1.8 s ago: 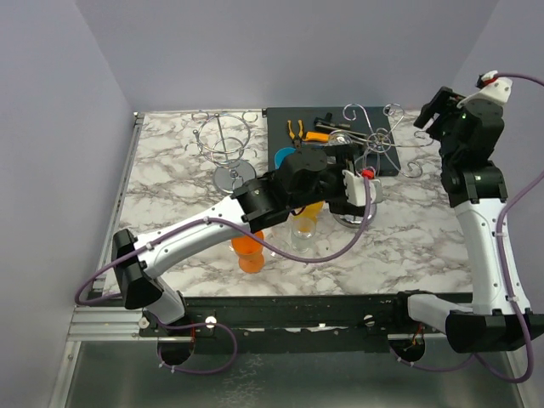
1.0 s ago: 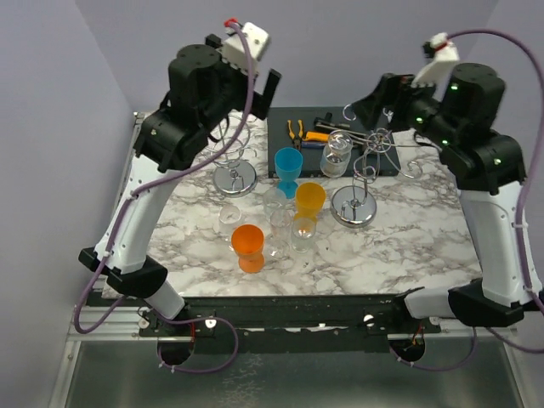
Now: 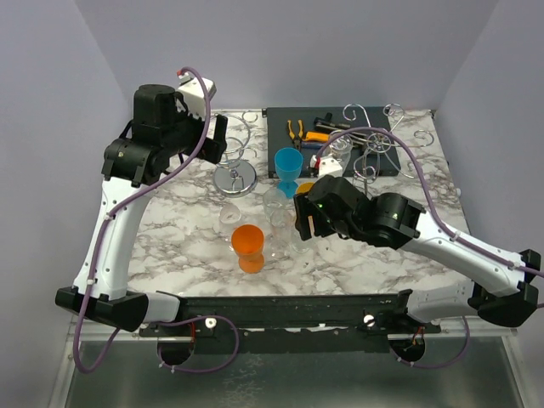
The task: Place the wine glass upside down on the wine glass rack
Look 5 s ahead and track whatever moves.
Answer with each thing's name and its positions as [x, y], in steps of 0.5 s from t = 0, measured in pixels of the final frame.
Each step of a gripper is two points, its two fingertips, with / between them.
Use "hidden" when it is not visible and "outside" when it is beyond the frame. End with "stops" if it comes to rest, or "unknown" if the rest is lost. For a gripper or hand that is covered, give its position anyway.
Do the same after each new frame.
yellow wine glass: [309, 205] [309, 205] [309, 205] [309, 205] [309, 205] [309, 204] [309, 203] [308, 202] [304, 196] [296, 184] [293, 161]
clear stemmed glass: [275, 205] [275, 205] [275, 205] [275, 205] [275, 205] [275, 205] [275, 205] [275, 205] [270, 204] [258, 201] [250, 208]
robot's left gripper: [193, 131]/[225, 145] [195, 134]/[227, 147] [198, 136]/[229, 150] [201, 136]/[231, 151] [201, 136]/[232, 151] [202, 137]/[232, 152] [204, 137]/[233, 152] stops
robot's right gripper: [298, 223]/[322, 215] [281, 191]/[302, 185] [285, 188]/[301, 184] [291, 193]/[303, 190] [296, 195]/[305, 193] [300, 196]/[300, 196] [304, 187]/[304, 187] [299, 197]/[299, 197] [293, 196]/[293, 196] [284, 184]/[284, 184] [283, 158]/[283, 158]

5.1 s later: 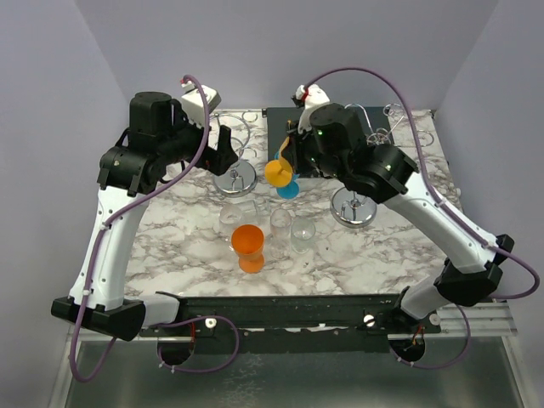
yellow wine glass: [293, 155] [291, 128] [277, 137] [268, 163] [289, 190] [317, 216] [346, 221] [364, 197] [366, 182] [355, 176] [346, 183]
robot's left gripper: [209, 141]/[237, 157] [225, 156]/[249, 168] [239, 151]/[253, 158] [239, 144]/[240, 144] [238, 158]/[238, 159] [297, 191]/[296, 192] [363, 193]/[362, 194] [382, 171]/[381, 172] [382, 157]/[381, 158] [367, 147]/[367, 148] [356, 155]/[356, 156]
robot's right gripper: [285, 152]/[285, 152] [294, 125]/[294, 125] [278, 137]/[278, 137] [280, 179]/[303, 160] [291, 190]/[315, 172] [320, 110]/[361, 104] [363, 62]/[409, 63] [378, 72]/[421, 76] [377, 74]/[420, 77] [385, 76]/[427, 79] [379, 79]/[422, 82]

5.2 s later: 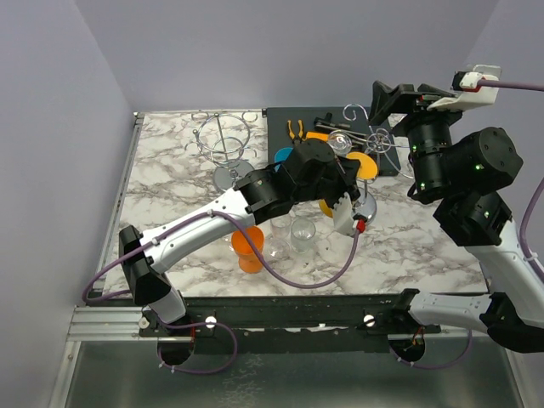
yellow wine glass: [343, 189] [348, 191] [353, 193] [354, 190] [357, 191] [356, 190] [355, 189] [355, 189] [355, 189] [354, 190] [350, 189]
robot's left gripper: [357, 164]/[357, 165] [363, 173]/[363, 173] [375, 170]/[366, 181] [366, 175]/[351, 201] [338, 171]/[333, 207] [298, 120]/[316, 158] [300, 87]/[322, 115] [318, 93]/[334, 115] [324, 105]/[337, 125] [333, 101]/[346, 120] [339, 100]/[352, 118]
robot's right gripper: [377, 80]/[421, 83] [372, 86]/[417, 88] [369, 89]/[415, 91] [350, 91]/[395, 90] [377, 81]/[415, 79] [374, 110]/[407, 102] [396, 110]/[425, 109] [413, 123]/[439, 129] [414, 128]/[432, 134] [416, 134]/[430, 138] [419, 139]/[431, 145]

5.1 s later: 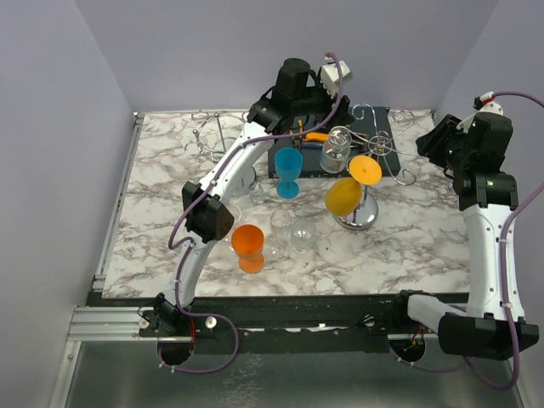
yellow wine glass: [348, 189] [347, 188] [347, 188] [347, 188] [346, 187] [345, 187] [342, 186] [334, 175] [328, 170] stops
clear wine glass: [336, 150] [336, 149] [337, 148] [337, 148] [336, 148] [335, 148] [335, 147] [339, 137] [340, 132] stops
robot's left gripper: [340, 99]/[353, 118] [332, 84]/[350, 106] [304, 45]/[332, 69] [362, 122]/[369, 166] [404, 180]/[395, 210] [416, 177]/[411, 193] [409, 181]/[408, 186] [395, 183]/[394, 186] [374, 179]/[372, 187] [369, 160]/[369, 198] [309, 112]/[335, 158]
robot's right gripper: [419, 141]/[431, 147] [420, 133]/[446, 145] [412, 116]/[438, 126] [400, 109]/[422, 117] [399, 118]/[411, 122] [401, 118]/[411, 122] [406, 121]/[415, 125] [421, 129]/[431, 134] [424, 134]/[434, 139] [425, 119]/[451, 130] [419, 89]/[450, 96]

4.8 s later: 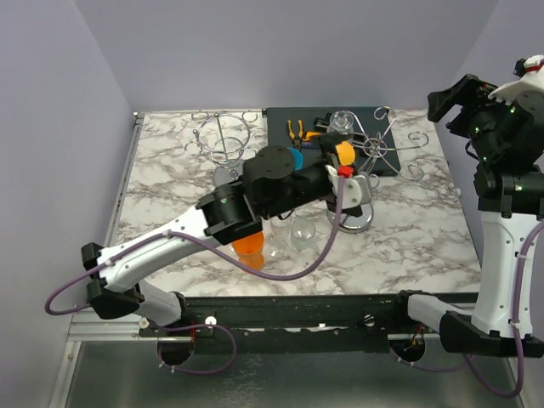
robot's left gripper: [353, 137]/[366, 181] [262, 86]/[298, 127] [223, 99]/[259, 133] [223, 127]/[252, 159] [229, 131]/[257, 164] [235, 133]/[262, 166] [237, 133]/[263, 167] [239, 133]/[265, 166] [241, 133]/[266, 167] [242, 134]/[267, 168] [244, 139]/[270, 173]
robot's right gripper: [432, 94]/[464, 106] [314, 91]/[348, 86] [265, 183]/[292, 169] [284, 245]/[306, 233] [289, 253]/[310, 238] [286, 238]/[305, 224] [289, 242]/[305, 229] [290, 243]/[300, 235] [300, 239]/[301, 238] [302, 242]/[304, 241] [305, 243]/[305, 243]

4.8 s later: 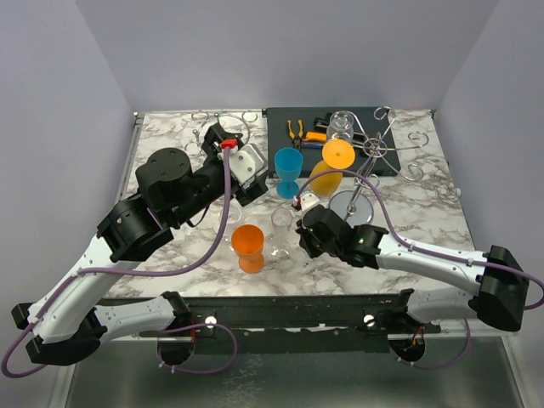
clear ribbed goblet: [309, 243] [315, 234] [319, 199] [307, 174] [299, 170] [292, 170] [286, 184] [275, 194] stops
robot's left gripper: [243, 136]/[268, 170] [248, 144]/[274, 178] [255, 159]/[279, 188] [259, 175]/[284, 195] [266, 180]/[284, 193] [273, 175]/[275, 177] [266, 171]/[269, 174] [259, 165]/[260, 169] [261, 165]/[261, 168] stops
robot's right gripper: [302, 242]/[302, 242] [312, 231]/[312, 230] [325, 197]/[325, 197] [315, 171]/[315, 171] [305, 170]/[305, 170] [295, 178]/[295, 178] [294, 204]/[304, 190] [290, 216]/[308, 198] [269, 212]/[288, 192] [260, 213]/[276, 195] [263, 215]/[275, 201]

